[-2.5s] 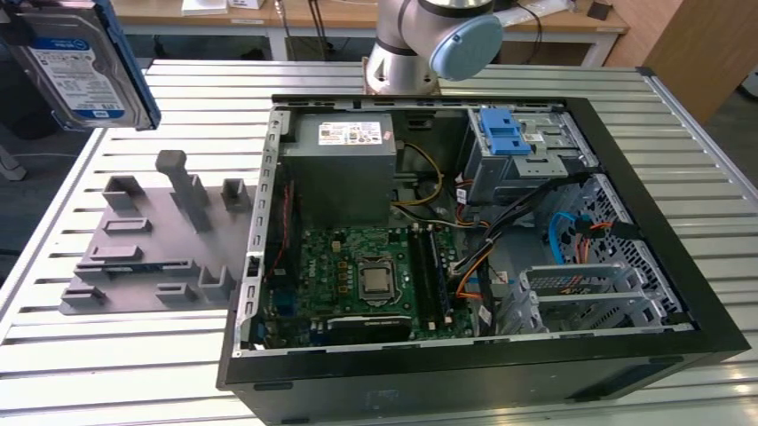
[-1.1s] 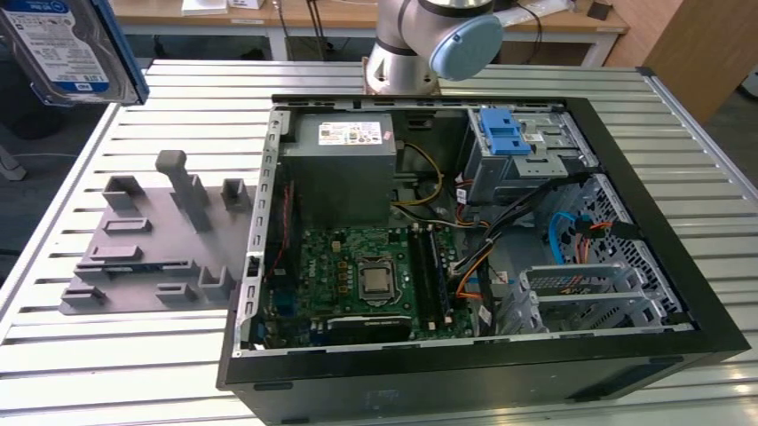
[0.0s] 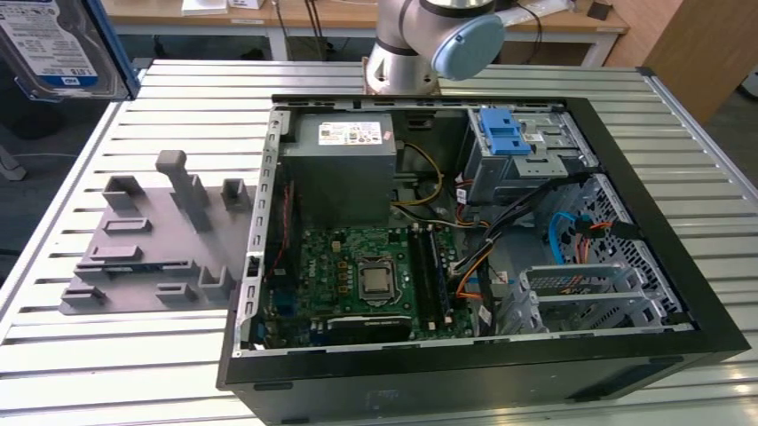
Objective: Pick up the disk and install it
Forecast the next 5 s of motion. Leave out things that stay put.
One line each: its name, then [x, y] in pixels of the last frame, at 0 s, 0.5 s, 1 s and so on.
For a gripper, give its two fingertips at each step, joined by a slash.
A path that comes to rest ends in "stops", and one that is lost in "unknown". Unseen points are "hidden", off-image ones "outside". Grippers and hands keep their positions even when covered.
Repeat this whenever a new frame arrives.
hard disk in blue caddy: [53, 32] [45, 41] [37, 51] [31, 59] [30, 66] [33, 71] [42, 73] [53, 75] [66, 75] [77, 76] [86, 77]
gripper: outside outside outside outside outside outside outside outside [3, 24]/outside [16, 25]/outside [25, 25]/[8, 43]

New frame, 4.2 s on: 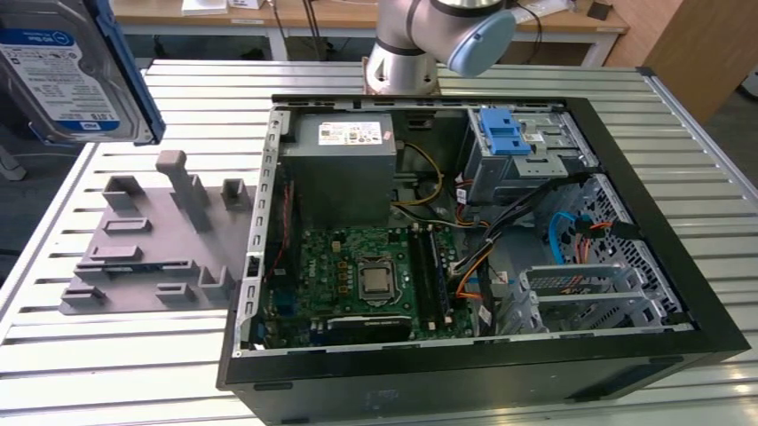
hard disk in blue caddy: [71, 76] [81, 76] [89, 77] [96, 77] [102, 78] [109, 78] [113, 83] [122, 87] [135, 90] [145, 91] [153, 91]
gripper: [9, 24]/outside [21, 25]/[3, 43] [28, 26]/[10, 43] [35, 26]/[17, 44] [41, 26]/[24, 44] [50, 27]/[34, 45] [56, 31]/[39, 49] [61, 37]/[45, 55] [79, 38]/[64, 57] [90, 39]/[76, 58] [99, 40]/[85, 59]

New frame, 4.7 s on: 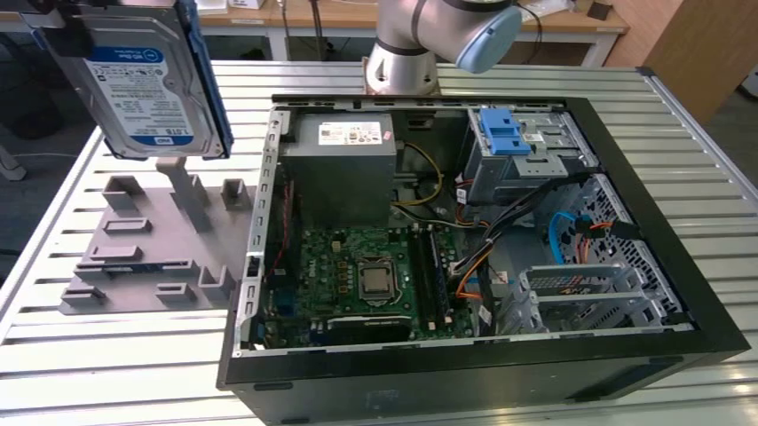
hard disk in blue caddy: [149, 91] [156, 92] [163, 92] [169, 92] [175, 93] [180, 93] [185, 93] [191, 93] [197, 94] [204, 94] [211, 96]
gripper: [94, 40]/[80, 58] [102, 40]/[88, 59] [109, 41]/[96, 59] [116, 41]/[103, 60] [122, 41]/[109, 60] [128, 42]/[115, 61] [133, 42]/[121, 61] [139, 43]/[127, 62] [145, 43]/[133, 62] [152, 44]/[141, 63] [160, 45]/[149, 64]

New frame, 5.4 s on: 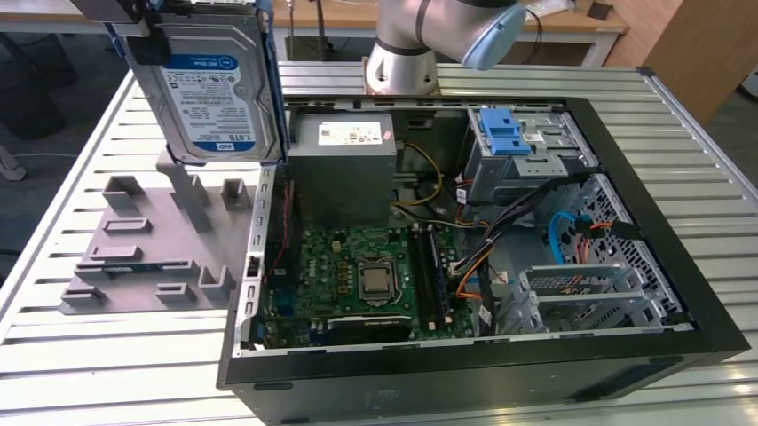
hard disk in blue caddy: [217, 97] [226, 98] [235, 98] [245, 99] [254, 99] [266, 100] [278, 100] [290, 101] [302, 102] [314, 103] [326, 104]
gripper: [166, 46]/[156, 65] [174, 47]/[165, 66] [185, 48]/[176, 67] [196, 49]/[188, 68] [208, 50]/[200, 69] [220, 51]/[213, 70] [233, 52]/[227, 71] [246, 53]/[240, 72] [259, 54]/[254, 73] [272, 55]/[268, 74] [284, 56]/[280, 75]

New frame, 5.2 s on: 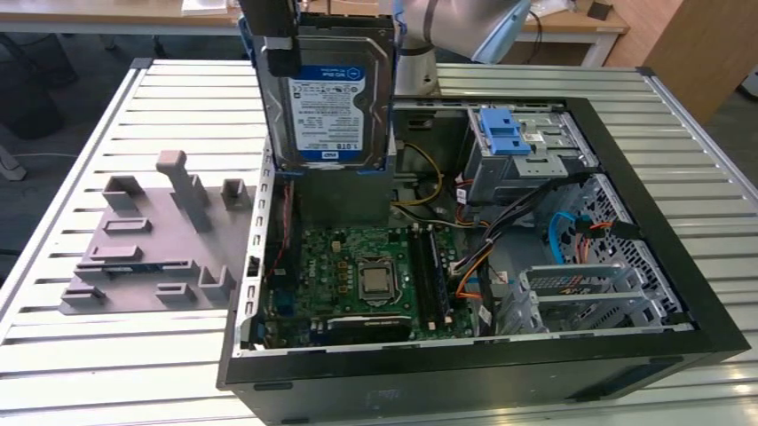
hard disk in blue caddy: [330, 104] [342, 105] [353, 106] [364, 107] [375, 108] [386, 109] [397, 110] [406, 111] [415, 112] [424, 113] [434, 116]
gripper: [288, 56]/[285, 76] [301, 57]/[298, 77] [313, 58]/[311, 78] [325, 59]/[324, 78] [336, 60]/[336, 80] [347, 61]/[347, 81] [357, 62]/[358, 82] [366, 63]/[367, 82] [376, 63]/[378, 83] [386, 65]/[389, 85] [396, 69]/[399, 89]

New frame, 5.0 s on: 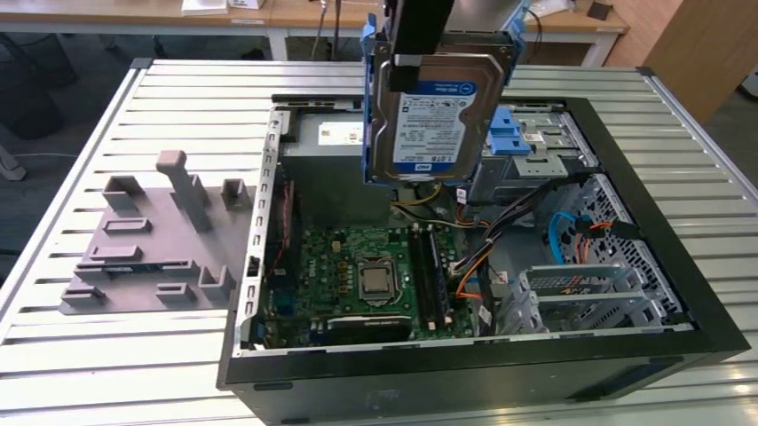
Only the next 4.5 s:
hard disk in blue caddy: [434, 116] [441, 121] [446, 128] [449, 135] [452, 144] [456, 154] [463, 158] [473, 160] [481, 166] [487, 176]
gripper: [396, 69]/[399, 89] [405, 74]/[408, 95] [409, 79]/[413, 100] [412, 87]/[416, 109] [413, 97]/[418, 120] [415, 106]/[420, 129] [424, 107]/[429, 131] [436, 108]/[441, 132] [440, 115]/[447, 140] [445, 124]/[451, 150]

